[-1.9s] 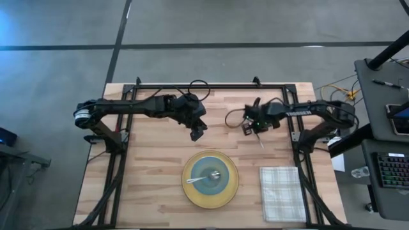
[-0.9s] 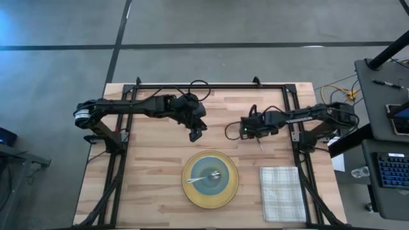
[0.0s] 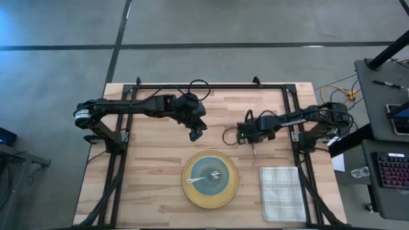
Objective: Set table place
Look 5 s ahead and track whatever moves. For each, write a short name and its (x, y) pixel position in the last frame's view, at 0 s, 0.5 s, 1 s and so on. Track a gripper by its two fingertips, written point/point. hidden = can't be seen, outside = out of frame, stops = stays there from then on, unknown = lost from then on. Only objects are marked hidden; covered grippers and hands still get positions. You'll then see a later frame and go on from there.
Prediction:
silver fork: (251, 139) (248, 158) (245, 175) (245, 180) stops
robot's left gripper: (206, 126)/(207, 127) (203, 129)/(204, 131) (204, 129)/(204, 130) (204, 129)/(204, 131) (204, 129)/(205, 131) (207, 129)/(208, 130) (204, 126)/(203, 128) (166, 125)/(164, 127) (162, 129)/(161, 131) (159, 131)/(159, 133) (160, 138)/(160, 139)
robot's right gripper: (250, 140)/(250, 140) (249, 166)/(250, 166) (244, 173)/(244, 173) (243, 178)/(246, 179) (239, 177)/(244, 177) (252, 135)/(257, 134) (233, 132)/(232, 127) (251, 115)/(249, 111) (269, 119)/(267, 114) (269, 120)/(268, 116) (259, 124)/(259, 121)

